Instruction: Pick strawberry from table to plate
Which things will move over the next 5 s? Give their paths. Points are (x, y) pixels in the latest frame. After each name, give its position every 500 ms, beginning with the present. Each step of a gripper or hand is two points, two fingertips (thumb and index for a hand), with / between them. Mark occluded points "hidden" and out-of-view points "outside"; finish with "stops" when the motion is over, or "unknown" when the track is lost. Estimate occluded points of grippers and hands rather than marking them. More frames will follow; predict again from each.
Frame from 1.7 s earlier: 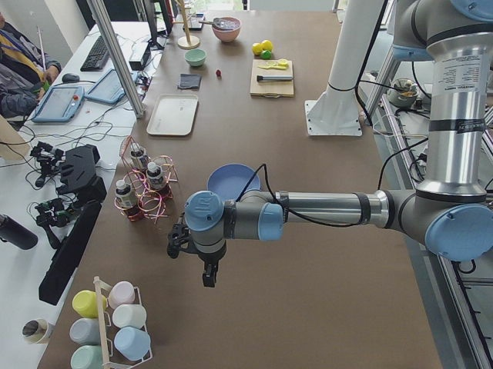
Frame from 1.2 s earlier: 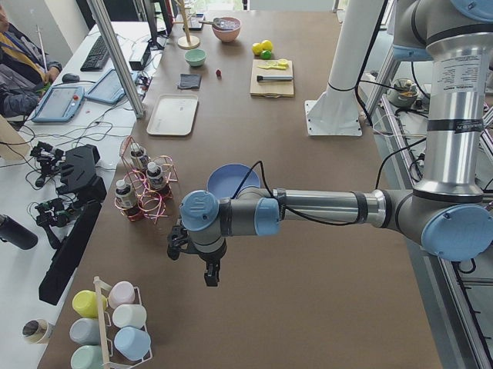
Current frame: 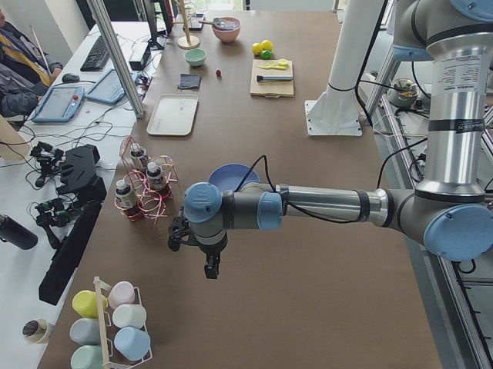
blue plate: (233, 184) (233, 184) (233, 184) (233, 184) (233, 184) (233, 184) (233, 184) (233, 184) (233, 182) (233, 179) (231, 169)
left gripper: (212, 278)/(212, 272) (215, 279)/(215, 273) (220, 279)/(221, 272) (223, 272)/(223, 267) (223, 259)/(223, 254) (223, 243)/(223, 238) (224, 231)/(224, 226) (224, 218)/(225, 213) (225, 212)/(226, 208) (227, 210)/(227, 206) (226, 201)/(227, 197)

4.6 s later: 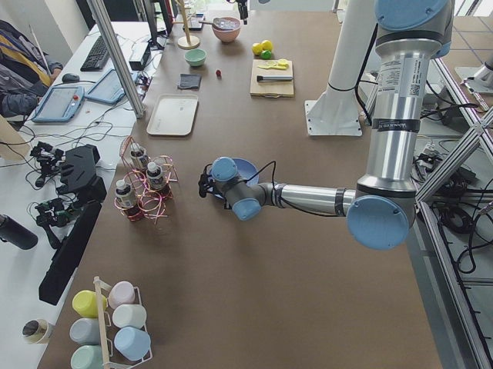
blue plate: (233, 178) (230, 167) (230, 143) (231, 119) (239, 116) (247, 113) (250, 112) stops
left gripper: (227, 209)/(227, 205) (226, 200)/(227, 196) (229, 171)/(230, 167) (233, 141)/(233, 138) (243, 136)/(243, 133) (253, 130)/(252, 128) (256, 129)/(255, 126) (255, 129)/(254, 127) (254, 130)/(253, 127) (238, 141)/(238, 138) (225, 153)/(226, 149)
right gripper: (245, 25)/(244, 22) (244, 25)/(243, 23) (237, 42)/(236, 39) (229, 59)/(228, 56) (224, 67)/(224, 64) (220, 74)/(220, 71) (218, 79)/(218, 76) (218, 82)/(218, 79) (218, 84)/(218, 82) (240, 101)/(240, 98) (254, 106)/(254, 102)

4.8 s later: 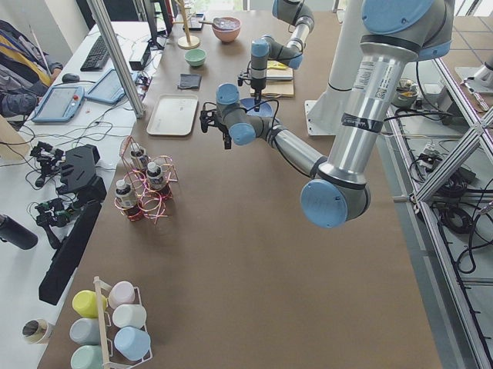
left gripper: (227, 149)/(228, 146) (220, 160)/(221, 157) (213, 172)/(214, 167) (206, 183)/(208, 179) (205, 210)/(207, 205) (204, 237)/(207, 232) (204, 262)/(207, 257) (206, 263)/(209, 257) (209, 263)/(211, 258) (212, 265)/(214, 259) (215, 266)/(216, 261)
right gripper: (257, 112)/(257, 109) (248, 91)/(248, 88) (239, 70)/(239, 67) (230, 50)/(230, 47) outside outside outside outside outside outside outside
hand on the right: (52, 75)/(53, 81) (52, 75)/(53, 81) (52, 75)/(53, 81) (52, 75)/(53, 81) (52, 75)/(53, 81) (52, 75)/(53, 81) (52, 75)/(53, 81) (52, 74)/(54, 80) (52, 73)/(55, 79) (66, 63)/(72, 63) (87, 48)/(95, 42)

